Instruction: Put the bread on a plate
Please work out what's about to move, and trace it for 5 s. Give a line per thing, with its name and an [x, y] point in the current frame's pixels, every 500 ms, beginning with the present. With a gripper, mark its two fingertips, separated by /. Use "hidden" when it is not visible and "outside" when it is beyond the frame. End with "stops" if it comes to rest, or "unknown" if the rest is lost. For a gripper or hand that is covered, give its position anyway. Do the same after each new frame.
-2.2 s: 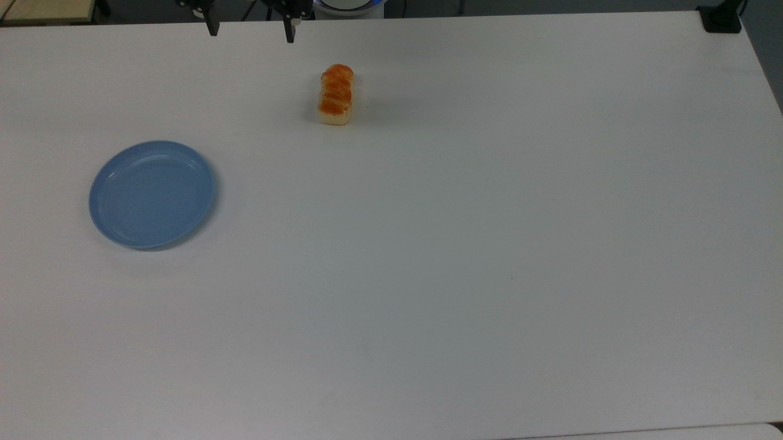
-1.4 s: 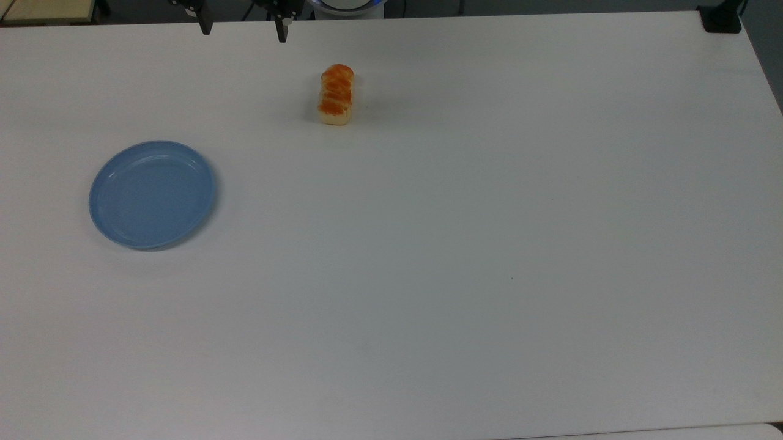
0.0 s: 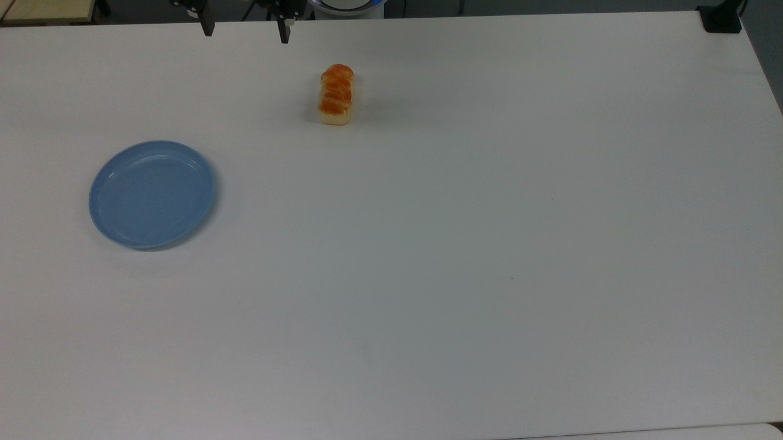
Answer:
golden bread roll: [336, 94] [336, 94] [336, 94] [336, 94] [336, 94] [336, 94] [336, 94] [336, 94] [336, 96] [329, 96] [297, 89]
black two-finger gripper: [208, 35]/[285, 43] [207, 35]/[283, 44] outside outside [272, 40]/[330, 33] [288, 66]/[345, 62] [307, 91]/[361, 89] [309, 96]/[362, 94] [313, 101]/[356, 99] [312, 103]/[344, 104] [277, 94]/[311, 98]

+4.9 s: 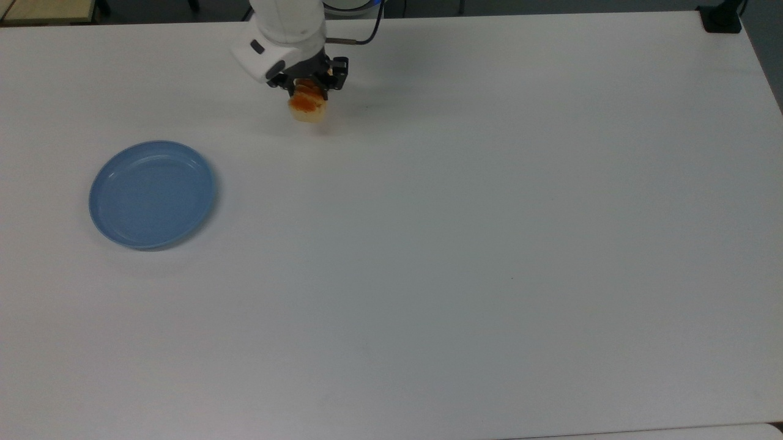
golden bread roll: [312, 90] [249, 86] [180, 119] [153, 161] [152, 178] [152, 189] [152, 196] stops
black two-finger gripper: [292, 95]/[325, 99] [227, 89]/[265, 97] [157, 122]/[196, 130] [128, 165]/[168, 171] [128, 183]/[167, 188] [119, 187]/[165, 193] [98, 173]/[162, 182] [131, 93]/[193, 111] [187, 37]/[255, 57] [208, 55]/[283, 65] [210, 62]/[286, 67]

